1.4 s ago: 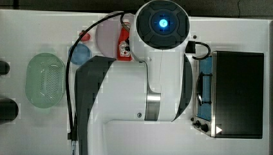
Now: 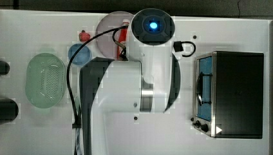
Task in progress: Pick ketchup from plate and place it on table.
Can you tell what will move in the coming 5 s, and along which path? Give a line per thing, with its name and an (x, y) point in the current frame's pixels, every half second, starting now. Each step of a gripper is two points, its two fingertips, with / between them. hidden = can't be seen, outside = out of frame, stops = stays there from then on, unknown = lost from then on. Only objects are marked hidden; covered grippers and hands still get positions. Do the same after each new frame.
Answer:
red ketchup bottle: (125, 42) (125, 42) (125, 42) (125, 42) (124, 40) (122, 38) (122, 38) (125, 36) (134, 29) (142, 63) (142, 76)
gripper: (152, 77)/(130, 64) (142, 68)/(122, 59) (137, 60)/(117, 55) (141, 50)/(122, 47) (137, 50)/(119, 48) (134, 52)/(118, 51) (132, 50)/(119, 49) (136, 54)/(122, 52) (147, 48)/(128, 44) (152, 81)/(134, 76) (150, 97)/(137, 92)

